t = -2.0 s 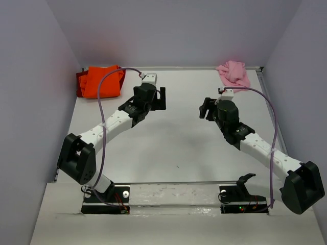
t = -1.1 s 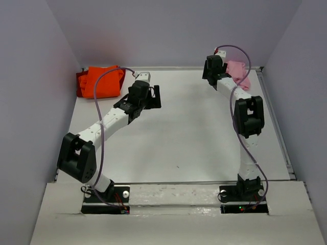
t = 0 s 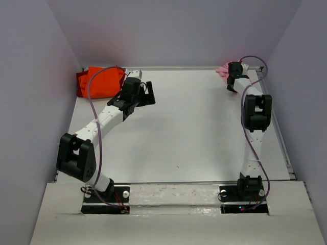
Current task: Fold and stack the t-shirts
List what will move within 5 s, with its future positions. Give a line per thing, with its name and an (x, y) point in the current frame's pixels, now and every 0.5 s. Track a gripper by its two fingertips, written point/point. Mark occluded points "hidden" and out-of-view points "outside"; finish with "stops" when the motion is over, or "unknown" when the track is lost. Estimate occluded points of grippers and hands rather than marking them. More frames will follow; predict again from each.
pink t-shirt: (234, 76) (222, 83) (199, 91) (196, 113) (202, 123) (202, 125) (202, 125) (202, 125) (202, 125) (202, 125) (206, 107)
robot's right gripper: (236, 91)/(236, 91) (219, 67)/(219, 67) (212, 35)/(212, 35) (229, 81)/(229, 81) (237, 100)/(244, 102) (218, 96)/(228, 99) (203, 99)/(211, 100) (199, 97)/(206, 98) (199, 97)/(202, 98) (199, 98)/(199, 98) (202, 74)/(202, 74)

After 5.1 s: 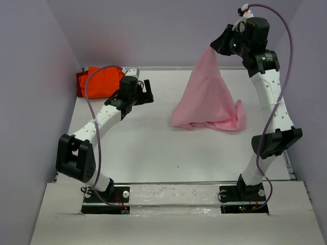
pink t-shirt: (208, 100) (204, 97) (199, 108) (192, 123) stops
robot's left gripper: (137, 98)/(152, 96) (137, 98)/(153, 96) (132, 90)/(148, 87) (122, 87)/(138, 83) (124, 91)/(140, 87) (142, 119)/(158, 118) (136, 134)/(151, 132) (141, 139)/(155, 136) (146, 138)/(158, 135) (144, 135)/(151, 134) (139, 137)/(150, 134)
robot's right gripper: (210, 44)/(210, 44) (214, 39)/(214, 39) (195, 69)/(195, 69) (164, 119)/(164, 119) (154, 137)/(161, 134) (174, 107)/(185, 104) (184, 109)/(194, 107) (194, 104)/(205, 103) (195, 107)/(206, 106) (194, 111)/(204, 109) (194, 114)/(204, 113)

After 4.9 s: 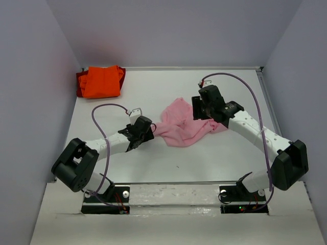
pink t-shirt: (190, 123) (190, 123) (190, 123) (190, 123) (190, 123) (190, 123) (190, 123) (184, 120) (172, 114) (168, 118) (166, 120)
robot's left gripper: (140, 137)/(150, 134) (140, 137)/(151, 131) (145, 133)/(155, 126) (143, 135)/(153, 127) (138, 138)/(148, 131) (141, 141)/(150, 134) (147, 134)/(147, 134) (142, 126)/(142, 126) (125, 93)/(125, 93) (125, 107)/(125, 107) (126, 111)/(126, 111)
robot's right gripper: (194, 114)/(204, 112) (194, 117)/(203, 115) (194, 120)/(203, 119) (194, 122)/(203, 120) (193, 121)/(202, 120) (194, 124)/(203, 122) (194, 123)/(203, 121) (195, 124)/(204, 122) (196, 121)/(205, 120) (189, 110)/(198, 110) (188, 103)/(196, 103)

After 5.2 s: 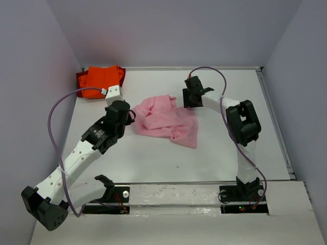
pink t-shirt: (166, 120) (167, 120) (169, 112) (177, 106) (178, 118) (168, 125) (166, 96) (173, 97) (174, 122) (169, 136) (173, 137)
robot's left gripper: (127, 112)/(127, 112) (129, 110)/(129, 110) (126, 108)/(126, 108) (109, 93)/(109, 93) (92, 80)/(92, 80) (120, 58)/(120, 58) (118, 58)/(118, 58) (117, 105)/(117, 105) (107, 68)/(107, 68) (135, 74)/(135, 74) (143, 78)/(143, 78)
robot's right gripper: (187, 105)/(195, 105) (189, 107)/(189, 107) (198, 98)/(198, 98) (240, 84)/(240, 84) (265, 86)/(265, 86) (215, 60)/(215, 60) (224, 58)/(224, 58) (235, 101)/(235, 101) (257, 84)/(257, 84) (223, 78)/(223, 78) (219, 95)/(219, 95)

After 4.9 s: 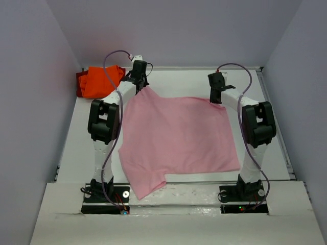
pink t-shirt: (174, 139) (171, 128) (171, 132) (170, 135) (170, 137) (170, 137) (170, 137) (171, 136) (178, 130) (180, 128) (180, 128)
robot's left gripper: (142, 82)/(142, 82) (138, 82)/(138, 82) (134, 90)/(134, 90) (134, 97)/(134, 97) (131, 91)/(137, 89) (126, 89)/(134, 87) (128, 88)/(135, 86) (127, 87)/(135, 85) (127, 86)/(134, 84) (138, 101)/(143, 99) (137, 95)/(142, 94)
robot's right gripper: (218, 100)/(218, 100) (221, 86)/(221, 86) (225, 100)/(225, 100) (225, 109)/(225, 109) (223, 112)/(228, 113) (221, 120)/(225, 121) (220, 118)/(223, 118) (217, 113)/(220, 113) (217, 100)/(220, 101) stops

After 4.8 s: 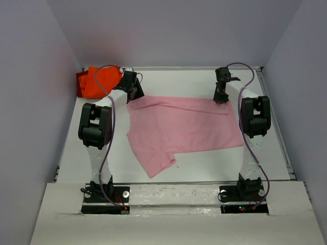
robot's left gripper: (138, 96)/(142, 94) (138, 99)/(142, 97) (140, 103)/(144, 102) (142, 110)/(146, 109) (145, 107)/(149, 106) (139, 91)/(144, 90) (141, 95)/(146, 94) stops
robot's right gripper: (218, 102)/(221, 102) (218, 102)/(221, 103) (218, 102)/(221, 103) (219, 102)/(222, 103) (218, 102)/(221, 103) (221, 105)/(224, 106) (228, 108)/(231, 108) (230, 109)/(230, 109) (229, 107)/(229, 107) (228, 111)/(228, 111) (228, 122)/(229, 122)

